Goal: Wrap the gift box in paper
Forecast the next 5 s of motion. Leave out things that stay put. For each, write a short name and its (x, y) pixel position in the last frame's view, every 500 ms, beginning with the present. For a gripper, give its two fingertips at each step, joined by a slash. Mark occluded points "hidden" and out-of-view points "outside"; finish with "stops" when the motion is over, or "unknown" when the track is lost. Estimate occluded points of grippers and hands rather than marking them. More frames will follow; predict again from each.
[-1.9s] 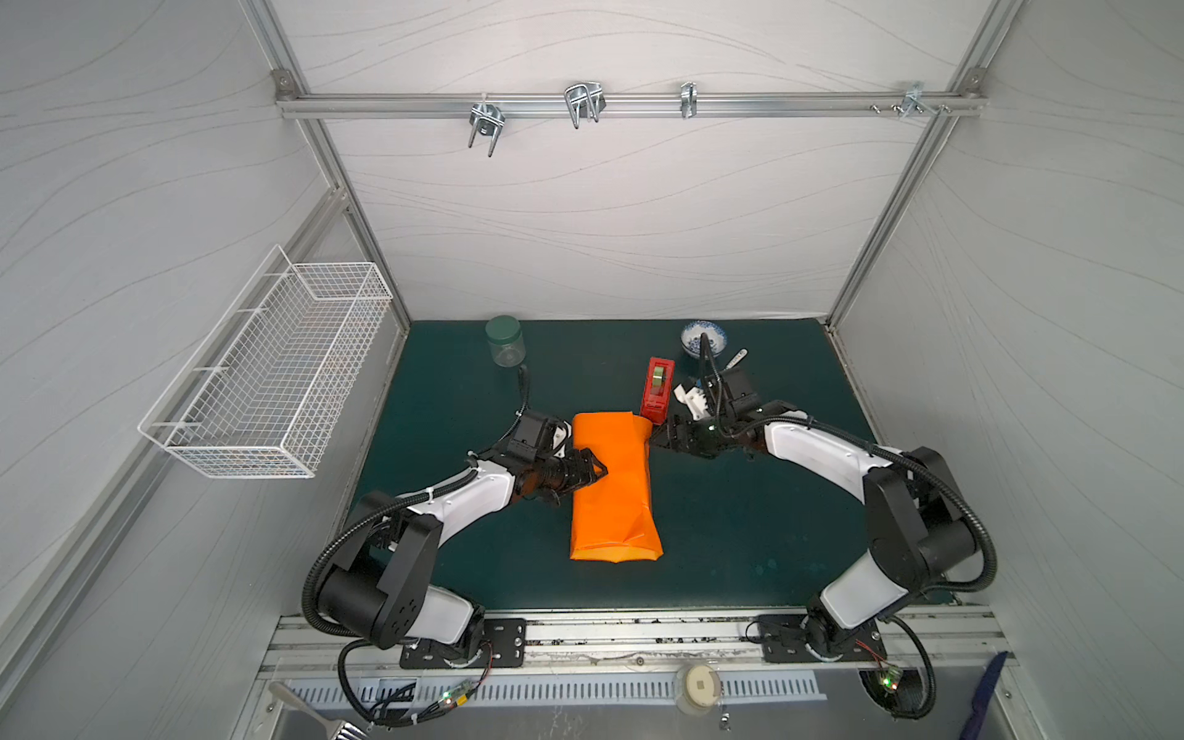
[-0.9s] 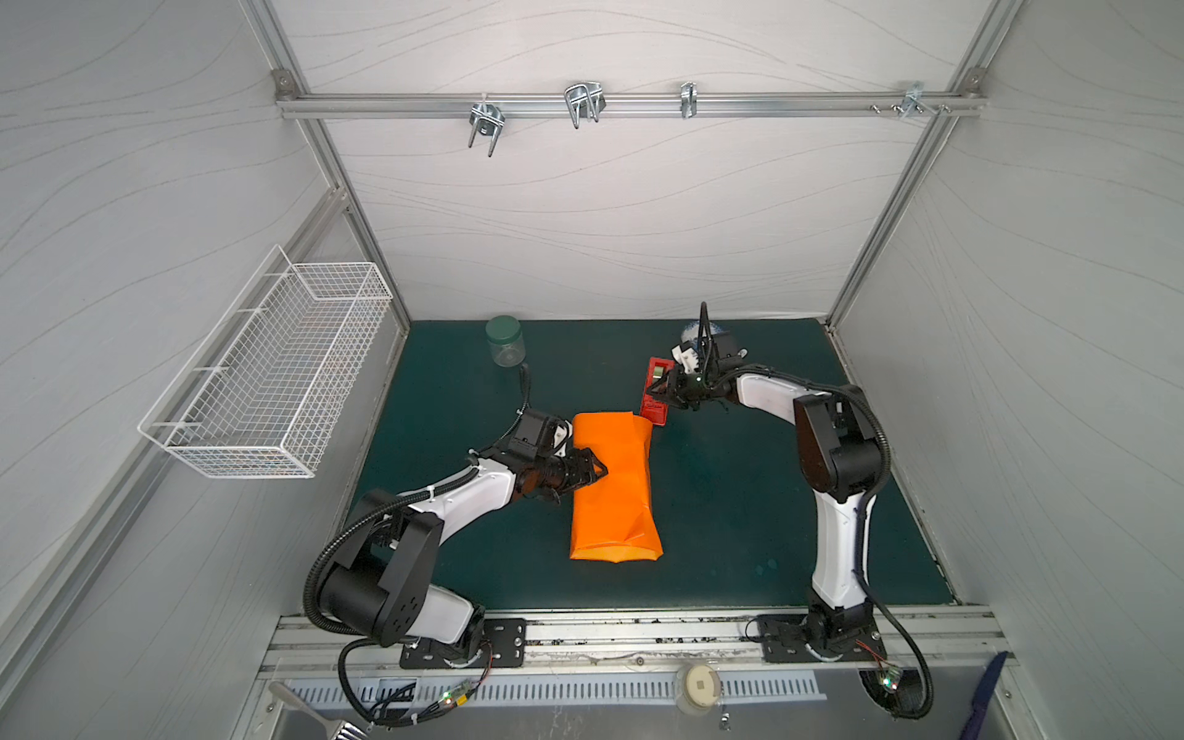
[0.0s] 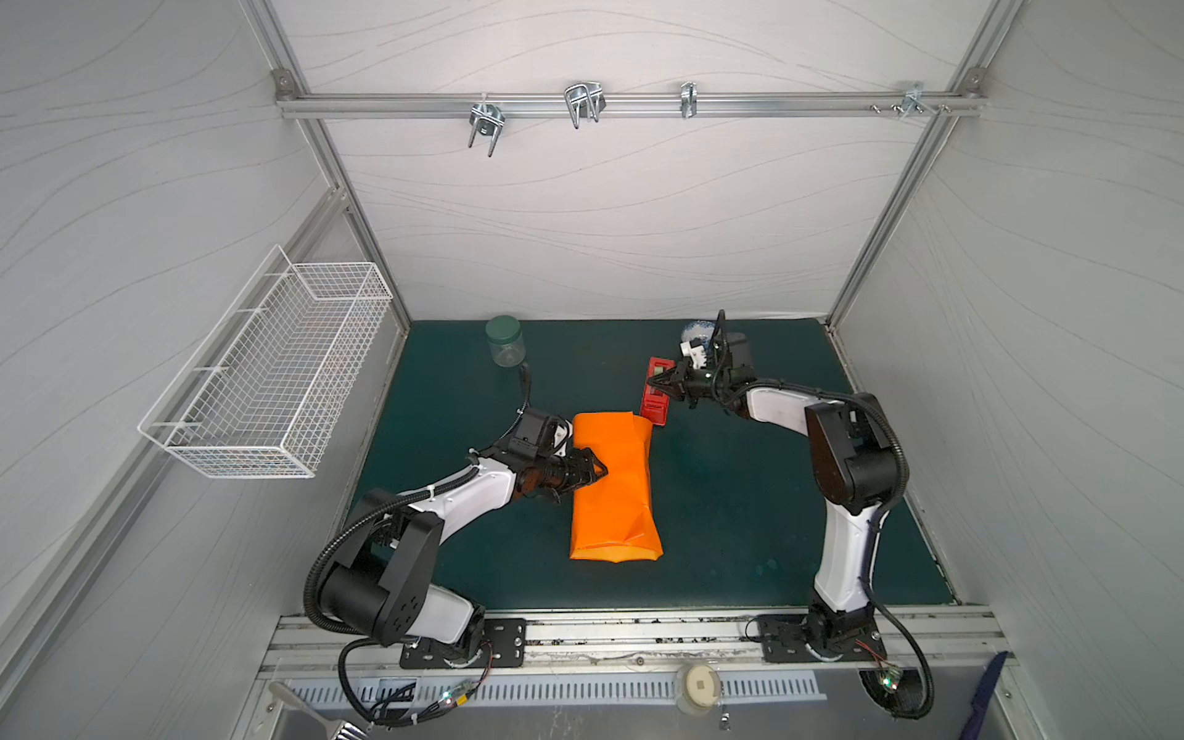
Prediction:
right gripper: (649, 385)/(649, 379) (646, 413)/(646, 407) (651, 421)/(651, 415) (662, 428)/(662, 422) (668, 445)/(668, 435) (650, 466)/(650, 446) (633, 488)/(633, 457) (630, 499)/(629, 462) (631, 509)/(629, 466) (633, 518)/(629, 470) (638, 504)/(632, 464)

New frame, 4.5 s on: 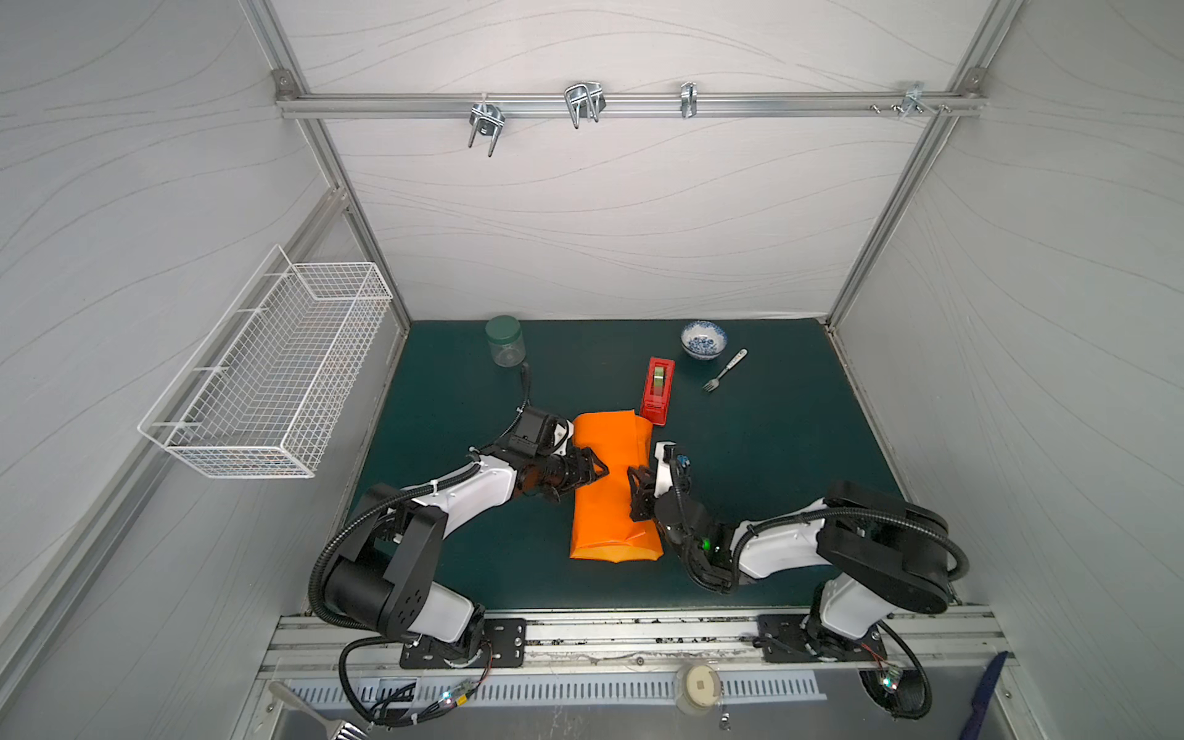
right gripper: (633, 518)/(629, 470) (638, 504)/(632, 464) (648, 493)/(640, 459) (655, 487)/(646, 459) (636, 492)/(625, 466) (629, 497)/(618, 468) (629, 496)/(618, 468) (624, 487)/(619, 472) (629, 474)/(627, 467) (618, 462)/(618, 456) (616, 472)/(616, 466)

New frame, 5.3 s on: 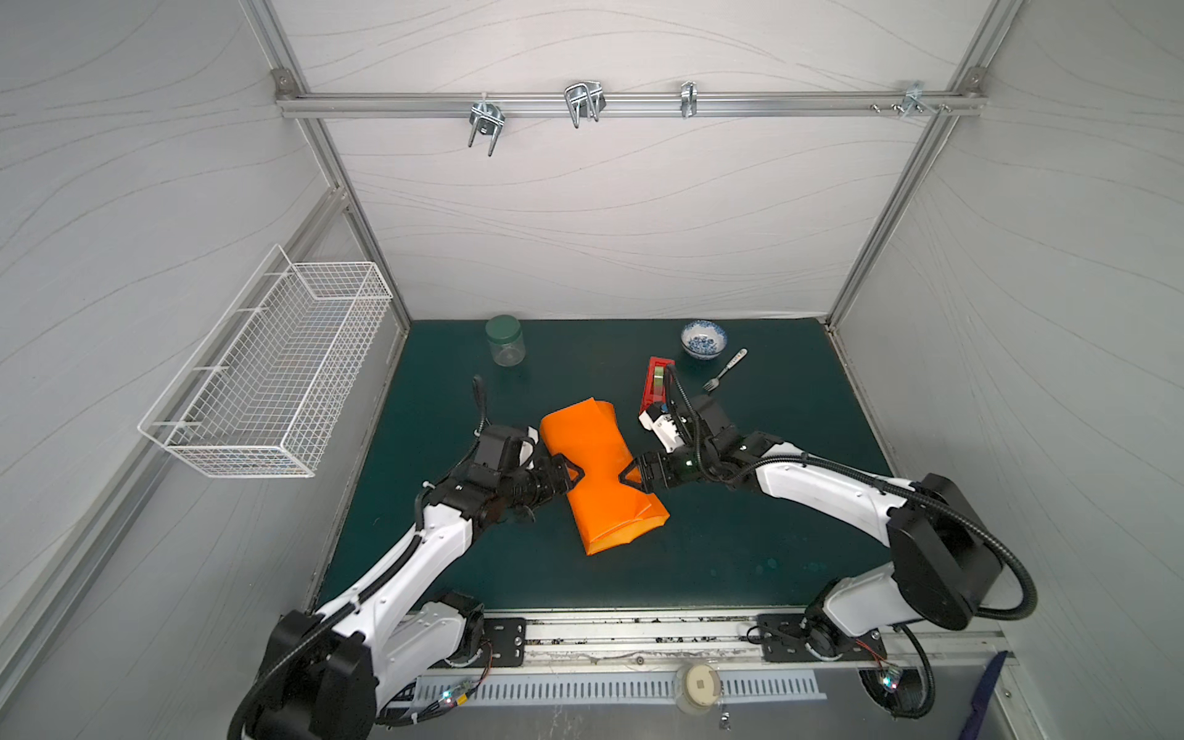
left gripper: (583, 477)/(581, 468) (595, 527)/(593, 518) (588, 529)/(587, 518) stops
right gripper: (620, 481)/(620, 475) (629, 505)/(627, 498) (632, 510)/(628, 499) (635, 515)/(628, 500) (638, 520)/(629, 501) (640, 524)/(632, 501) stops

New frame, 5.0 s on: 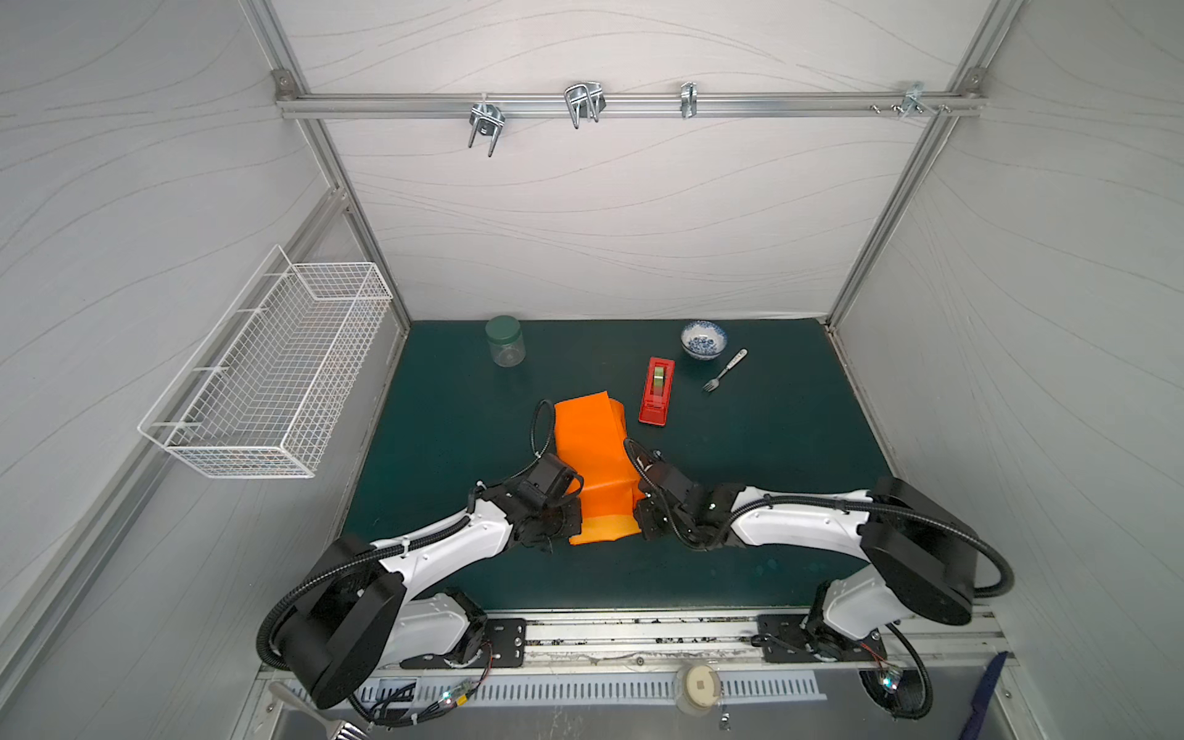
left gripper: (581, 531)/(579, 518) (583, 524)/(585, 507) (581, 481)/(581, 466) (586, 485)/(586, 470) stops
right gripper: (642, 529)/(635, 509) (649, 518)/(642, 507) (655, 518)/(648, 505) (673, 512)/(668, 496) (662, 520)/(656, 501) (653, 518)/(646, 502) (645, 516)/(636, 503) (643, 519)/(635, 507) (637, 514)/(628, 501) stops

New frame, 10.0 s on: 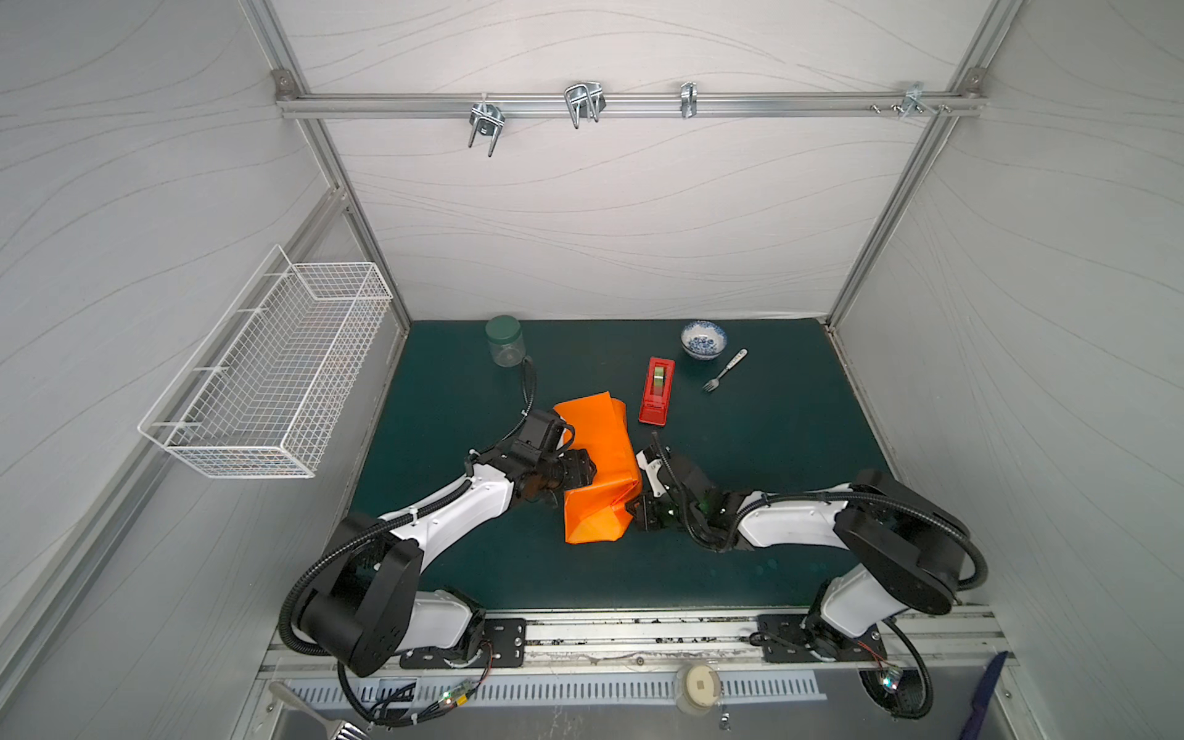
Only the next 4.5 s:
right gripper: (633, 516)/(625, 505) (631, 520)/(623, 509) (629, 529)/(625, 518) (631, 518)/(627, 511) (627, 512)/(625, 507) (629, 514)/(627, 509) (633, 518)/(631, 512) (631, 523)/(629, 517) (629, 530)/(627, 524) (637, 539)/(635, 530)

